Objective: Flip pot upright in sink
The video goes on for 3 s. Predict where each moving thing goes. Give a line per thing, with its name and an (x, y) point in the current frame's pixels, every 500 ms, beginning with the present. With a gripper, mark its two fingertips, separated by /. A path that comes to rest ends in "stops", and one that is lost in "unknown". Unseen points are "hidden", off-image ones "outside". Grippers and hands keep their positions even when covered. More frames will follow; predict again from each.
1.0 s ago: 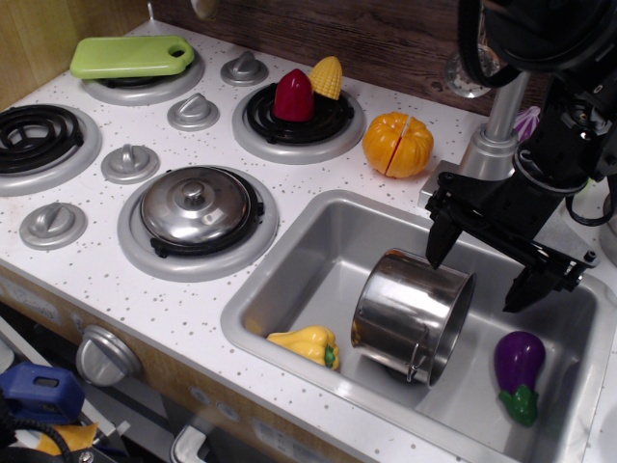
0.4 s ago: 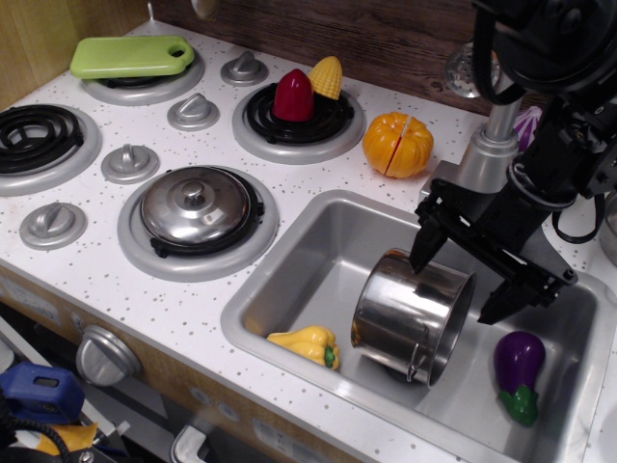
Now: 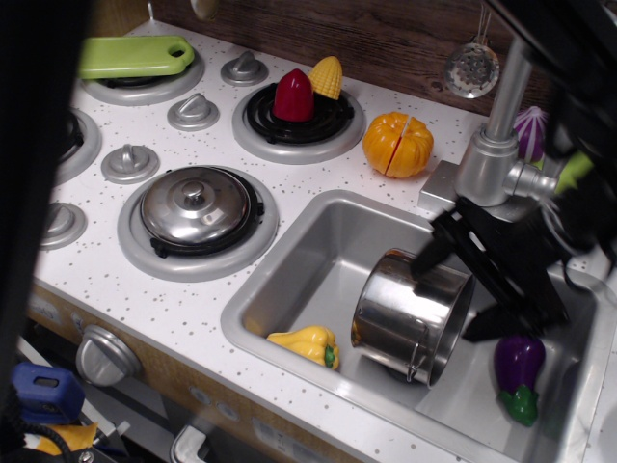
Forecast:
stainless steel pot: (413, 316) (409, 323) (397, 331) (394, 329) (419, 329) (419, 339) (405, 348)
black robot gripper: (414, 277)/(465, 338) (419, 286)/(456, 351) (392, 284)/(423, 353) (370, 278)/(406, 336) (361, 287)/(404, 331) (359, 290)/(400, 330) (347, 286)/(388, 334)

